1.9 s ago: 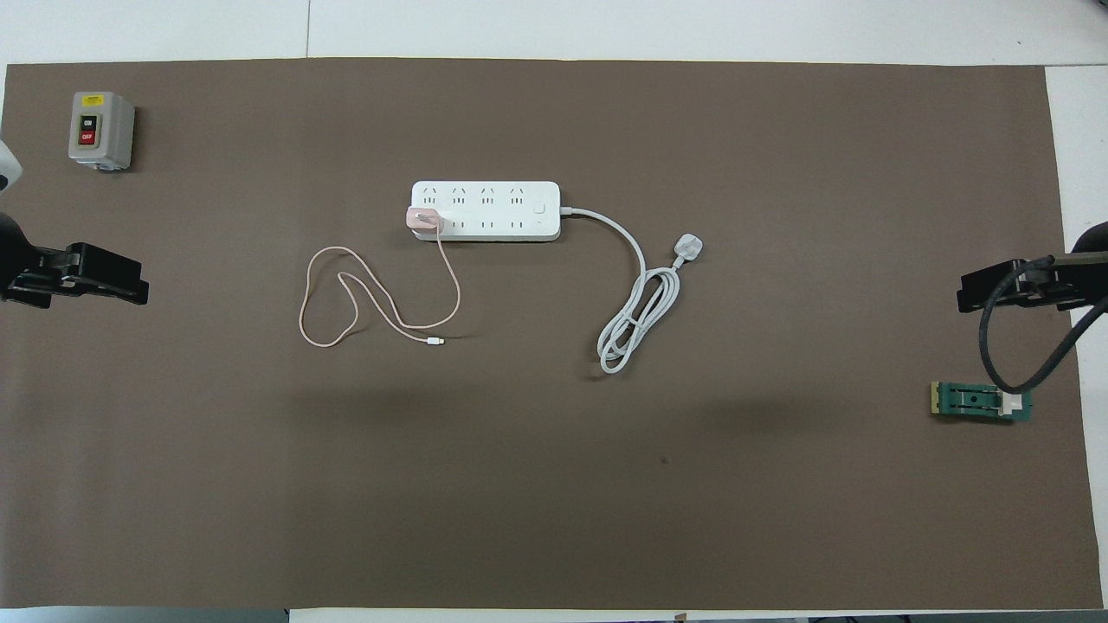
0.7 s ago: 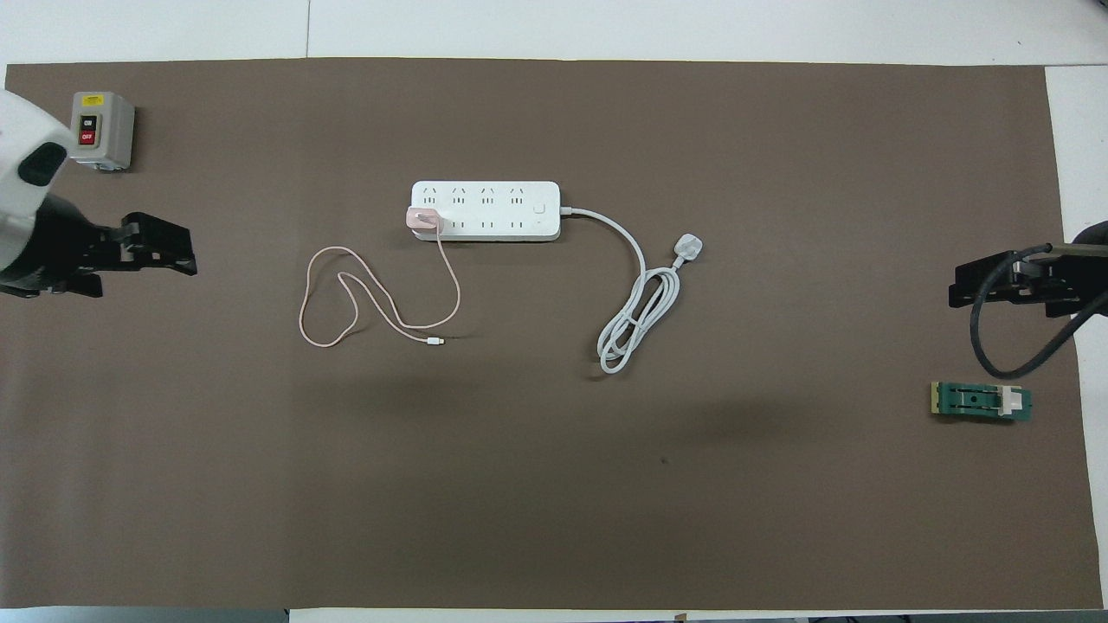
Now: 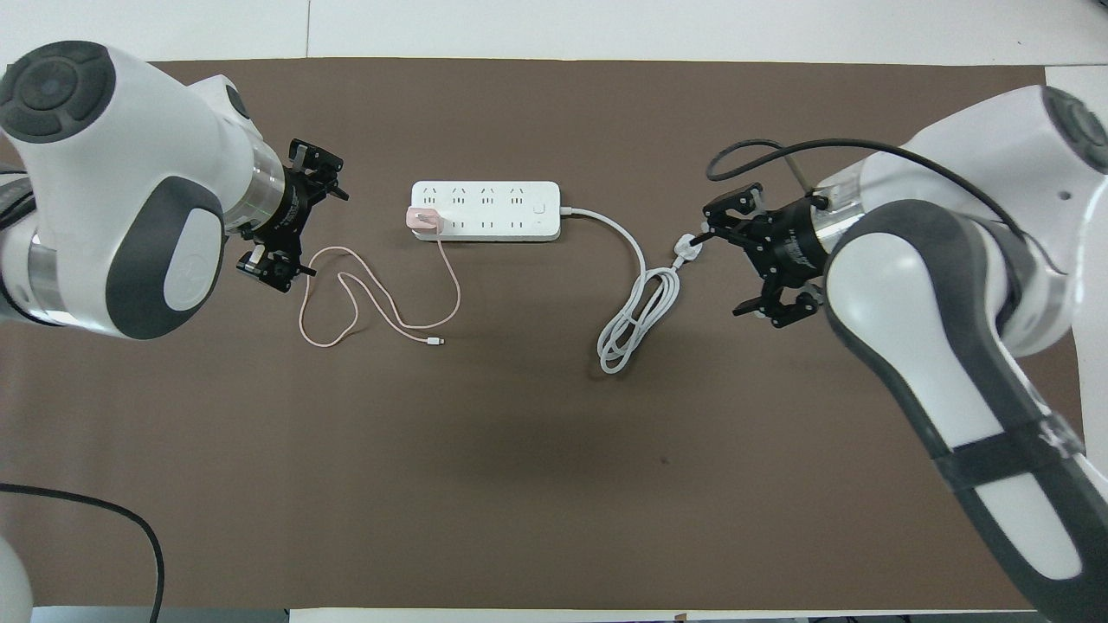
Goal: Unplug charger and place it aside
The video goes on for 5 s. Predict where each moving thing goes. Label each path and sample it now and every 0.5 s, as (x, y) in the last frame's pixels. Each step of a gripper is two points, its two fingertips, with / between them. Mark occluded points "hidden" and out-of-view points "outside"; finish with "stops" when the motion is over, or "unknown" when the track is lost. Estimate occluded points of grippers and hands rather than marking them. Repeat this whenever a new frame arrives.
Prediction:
robot's left gripper: (336, 197)/(306, 266) (386, 185)/(381, 250) (421, 200)/(418, 261) (429, 202)/(425, 261) (424, 195)/(421, 255) (423, 194)/(420, 254) (422, 195)/(419, 254) (422, 194)/(419, 253) (424, 192)/(421, 248) (424, 210)/(423, 230) (422, 208)/(421, 228)
robot's right gripper: (742, 305)/(700, 244) (601, 268)/(595, 203) (548, 242)/(545, 183) (529, 232)/(527, 175) (526, 230)/(526, 172) (523, 233)/(522, 175) (511, 243)/(508, 185) (528, 240)/(524, 183) stops

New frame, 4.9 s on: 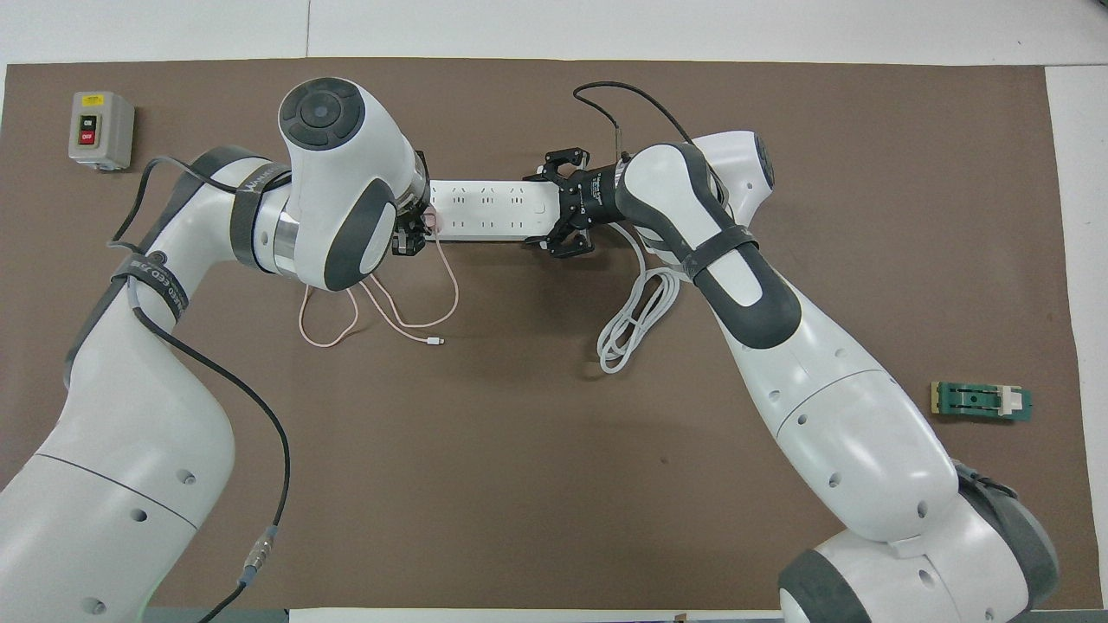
pink charger with cable: (421, 215) (370, 201) (319, 241) (263, 272) (216, 300) (197, 315) stops
robot's left gripper: (423, 209)/(422, 229) (373, 191)/(369, 213) (327, 238)/(309, 253) (246, 278)/(223, 288) (228, 295)/(206, 300) (213, 310)/(191, 311) (177, 306)/(137, 313) (160, 282)/(90, 294) (121, 261)/(43, 274) (65, 275)/outside (126, 268)/(32, 280)
robot's right gripper: (528, 239)/(525, 185) (528, 239)/(525, 185) (526, 238)/(524, 181) (536, 223)/(535, 162) (630, 228)/(617, 162) (746, 244)/(713, 175) (919, 246)/(851, 199) (1069, 229)/(981, 219) outside/(1082, 269) outside/(1068, 290) outside/(1055, 291)

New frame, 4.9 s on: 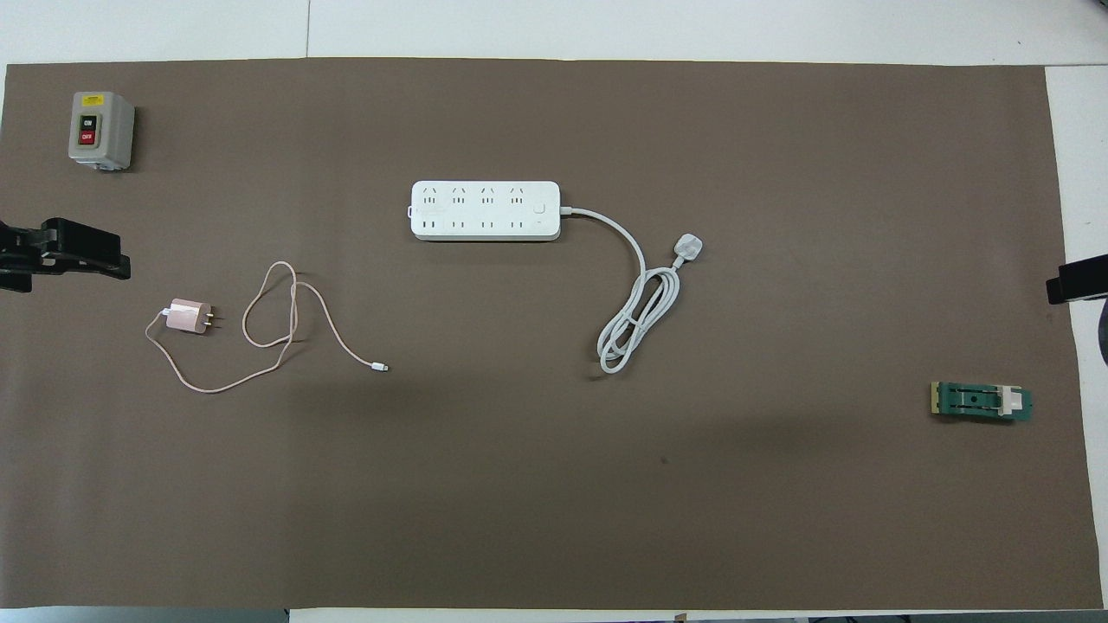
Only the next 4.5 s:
robot's left gripper: (118, 267)/(25, 281) (148, 278)/(55, 287) (163, 291)/(70, 299) (177, 291)/(87, 297) (182, 292)/(93, 298) (193, 289)/(104, 294) (195, 268)/(106, 272) (193, 266)/(104, 270) (186, 266)/(95, 270) (186, 266)/(95, 271)
robot's right gripper: outside/(1056, 290) outside/(1050, 293) outside/(1046, 293) outside/(1045, 294) outside/(1038, 300) outside/(1033, 307) stops

